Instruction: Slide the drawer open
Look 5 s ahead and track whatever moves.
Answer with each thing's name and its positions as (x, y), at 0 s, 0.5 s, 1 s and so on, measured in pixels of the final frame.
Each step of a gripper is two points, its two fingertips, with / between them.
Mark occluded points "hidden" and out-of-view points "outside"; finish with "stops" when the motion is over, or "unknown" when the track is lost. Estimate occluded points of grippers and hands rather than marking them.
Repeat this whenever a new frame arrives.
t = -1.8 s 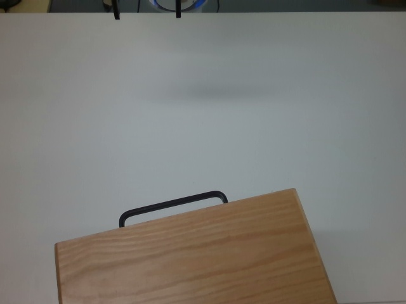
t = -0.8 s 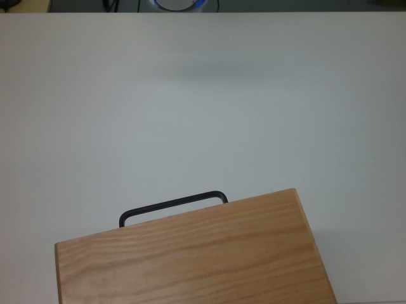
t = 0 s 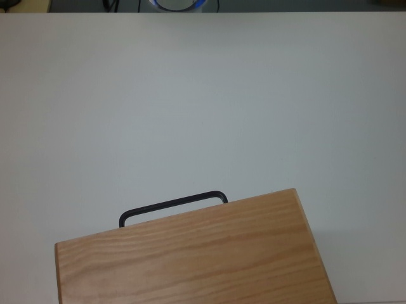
wooden drawer with black handle: (191, 281) (191, 281) (191, 281) (191, 281) (191, 281) (191, 281) (191, 281) (187, 264) (181, 233) (171, 192) (163, 156)
black two-finger gripper: outside (143, 20)/(158, 34) (147, 66)/(155, 78) (163, 137)/(168, 151) (172, 182)/(179, 196) (172, 199)/(177, 206) (173, 201)/(177, 205) (171, 184)/(175, 188) (166, 154)/(170, 158) (158, 116)/(162, 120) (150, 82)/(154, 85)

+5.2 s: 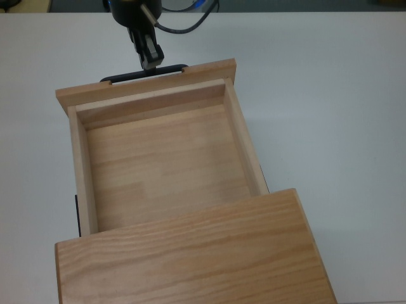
black two-finger gripper: (147, 70)/(151, 74) (140, 58)/(143, 61) (121, 39)/(146, 53) (103, 11)/(159, 17) (93, 1)/(150, 3) (93, 3)/(151, 4) (103, 5)/(161, 6) (108, 8)/(167, 9) stops

